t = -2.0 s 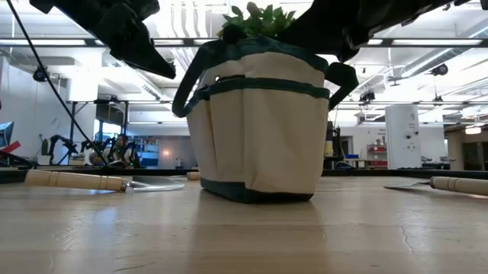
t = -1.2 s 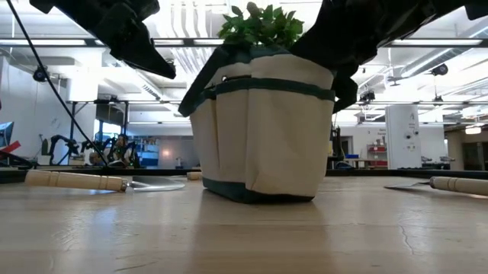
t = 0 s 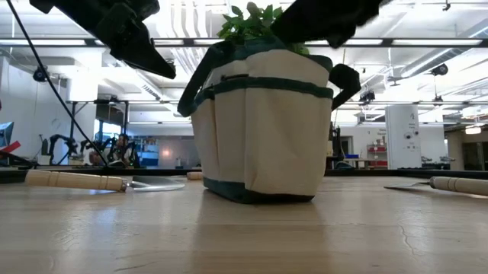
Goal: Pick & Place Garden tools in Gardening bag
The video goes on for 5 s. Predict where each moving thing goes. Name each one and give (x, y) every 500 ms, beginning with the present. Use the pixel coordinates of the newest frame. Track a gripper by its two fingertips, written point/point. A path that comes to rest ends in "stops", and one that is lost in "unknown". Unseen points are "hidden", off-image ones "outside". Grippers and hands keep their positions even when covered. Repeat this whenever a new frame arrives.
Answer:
wide trowel with wooden handle: (105, 182) (105, 182) (105, 182) (105, 182) (105, 182) (105, 182) (105, 182) (109, 182) (113, 182) (114, 178) (128, 123)
robot's left gripper: (173, 75)/(172, 73) (170, 79)/(168, 77) (138, 96)/(133, 89) (125, 138)/(124, 130) (136, 167)/(134, 158) (141, 181)/(139, 173) (142, 182)/(140, 172) (137, 187)/(135, 175) (140, 186)/(139, 183) (142, 175)/(142, 174) (156, 115)/(156, 114)
robot's right gripper: (274, 31)/(274, 39) outside/(314, 2) (360, 48)/(358, 50) (360, 45)/(359, 46) (362, 43)/(360, 44) (365, 51)/(363, 51) (367, 56)/(365, 56) stops

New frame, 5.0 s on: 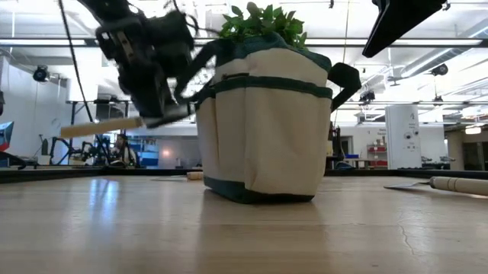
wide trowel with wooden handle: (128, 123) (100, 102) (130, 62) (170, 16) (179, 11) (202, 28) (212, 36) (218, 22) (212, 44) (210, 48) (209, 49)
robot's left gripper: (156, 115)/(156, 114) (136, 86)/(136, 86) (162, 49)/(162, 49) outside outside (202, 4)/(202, 4) (211, 18)/(211, 18) (217, 3)/(217, 3) (212, 13)/(212, 13) (214, 22)/(214, 22) (206, 23)/(206, 23)
robot's right gripper: (367, 55)/(366, 56) (368, 55)/(366, 56) (365, 54)/(364, 54) (363, 53)/(362, 53) (358, 51)/(357, 50) stops

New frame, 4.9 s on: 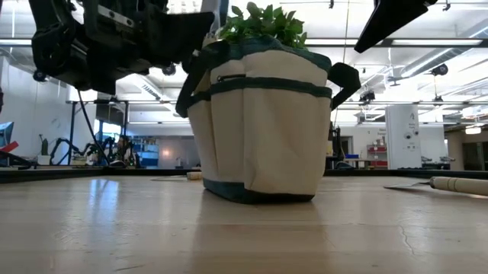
beige and green gardening bag: (261, 121) (259, 120) (259, 120) (260, 120) (262, 119) (256, 121) (233, 119) (222, 122) (218, 122) (226, 118) (229, 117)
wide trowel with wooden handle: (209, 47) (208, 55) (210, 59) (213, 61) (217, 62) (200, 65) (178, 66) (166, 79) (161, 84) (177, 74) (176, 72)
robot's left gripper: (208, 16)/(208, 16) (198, 35)/(198, 35) (217, 40)/(217, 40) (200, 27)/(200, 27) (213, 38)/(213, 38) (198, 37)/(198, 37) (180, 42)/(179, 42) (156, 53)/(156, 53) (155, 70)/(155, 70) (173, 61)/(169, 60) (193, 57)/(170, 44)

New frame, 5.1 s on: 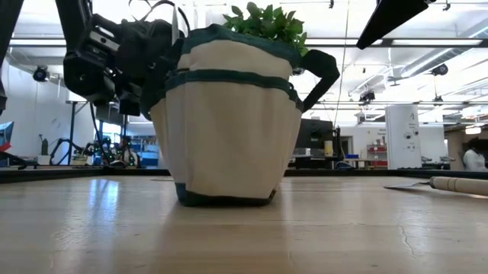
wide trowel with wooden handle: (175, 72) (144, 78) stops
robot's left gripper: (194, 57)/(167, 42) (186, 57)/(160, 40) (199, 58)/(184, 46) (186, 37)/(186, 36) (158, 63)/(158, 62) (130, 38)/(130, 38) (77, 1)/(77, 1) (106, 31)/(106, 31) (109, 71)/(109, 71) (110, 95)/(110, 95) (131, 61)/(131, 60)
robot's right gripper: (359, 47)/(359, 47) (359, 47)/(359, 47) (363, 49)/(362, 49) (371, 59)/(371, 59) (396, 87)/(398, 88) (410, 95)/(412, 96) (400, 91)/(402, 91) (400, 91)/(402, 92) (403, 93)/(404, 93) (445, 106)/(447, 107) (447, 112)/(452, 115)

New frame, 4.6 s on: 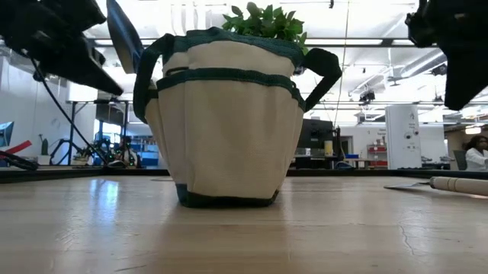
narrow trowel with wooden handle: (445, 185) (445, 185) (445, 185) (445, 185) (445, 185) (444, 185) (441, 168) (413, 128) (383, 89) (372, 58) (362, 16)
robot's left gripper: (118, 90)/(118, 90) (130, 56)/(130, 56) (129, 56)/(129, 56) (129, 56)/(129, 55) (129, 56)/(129, 55) (129, 56)/(130, 56) (129, 56)/(130, 56) (130, 57)/(130, 57) (129, 58)/(129, 58) (129, 59)/(129, 59) (128, 62)/(128, 62)
robot's right gripper: (452, 106)/(454, 108) (450, 117)/(456, 120) (447, 142)/(464, 145) (435, 161)/(451, 166) (437, 185)/(454, 188) (442, 199)/(451, 200) (438, 185)/(442, 186) (384, 118)/(387, 120) (367, 92)/(369, 94) (361, 60)/(362, 62) (353, 12)/(353, 17)

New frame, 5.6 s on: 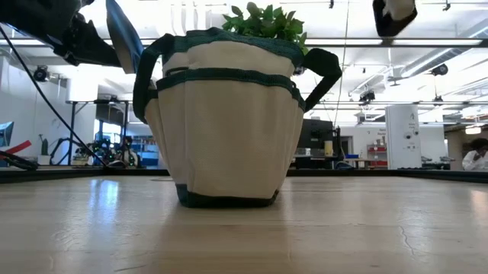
beige and green gardening bag: (228, 118) (228, 118) (228, 118) (228, 120) (233, 124) (246, 127) (252, 129) stops
wide trowel with wooden handle: (148, 78) (148, 78) (148, 78) (145, 80) (150, 84) (169, 83) (176, 84) (177, 96) (176, 100) stops
narrow trowel with wooden handle: (395, 2) (343, 3) (290, 5) (240, 18) (215, 44) (218, 61) (217, 67) (218, 69) (218, 72) stops
robot's right gripper: outside outside outside outside (206, 25)/(207, 31) (210, 52)/(211, 57) (209, 72)/(210, 76) (212, 59)/(219, 76) (214, 59)/(217, 73) outside/(235, 14) outside/(299, 3)

